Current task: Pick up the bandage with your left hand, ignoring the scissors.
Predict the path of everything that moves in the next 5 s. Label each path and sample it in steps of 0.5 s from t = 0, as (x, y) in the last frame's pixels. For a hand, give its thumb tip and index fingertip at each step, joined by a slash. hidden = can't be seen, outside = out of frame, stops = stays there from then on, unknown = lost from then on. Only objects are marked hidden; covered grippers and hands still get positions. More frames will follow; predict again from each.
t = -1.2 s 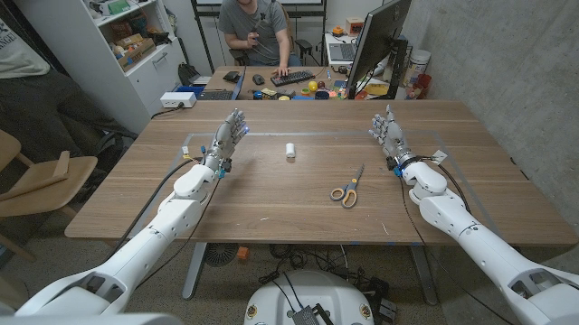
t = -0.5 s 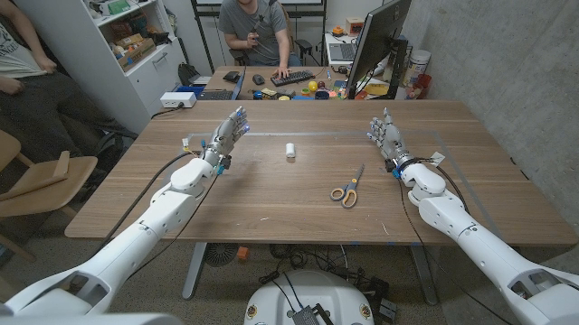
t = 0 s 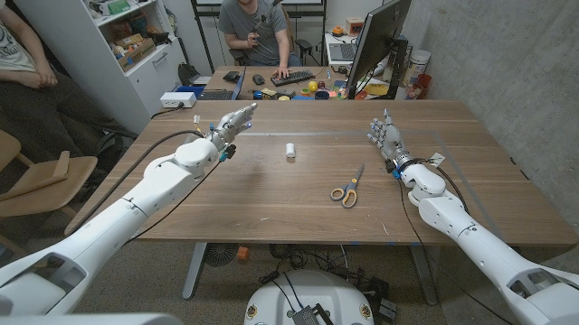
left robot hand: (256, 105)/(252, 111) (262, 110)/(254, 112) (268, 115)/(256, 113) (273, 119)/(260, 117) (279, 123)/(264, 123) (291, 124)/(273, 125) (297, 129)/(280, 130) (301, 135)/(286, 135) (301, 139)/(288, 139) (299, 141)/(290, 140) (299, 144)/(290, 143)

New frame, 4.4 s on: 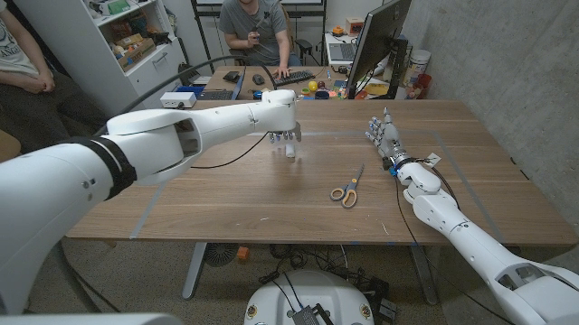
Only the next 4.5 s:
left robot hand: (299, 141)/(290, 140) (299, 144)/(290, 143) (299, 147)/(290, 145) (298, 149)/(290, 147) (297, 148)/(289, 147) (295, 147)/(288, 146) (280, 123)/(273, 122) (271, 92)/(263, 90) (271, 81)/(264, 79) (271, 71)/(264, 70)

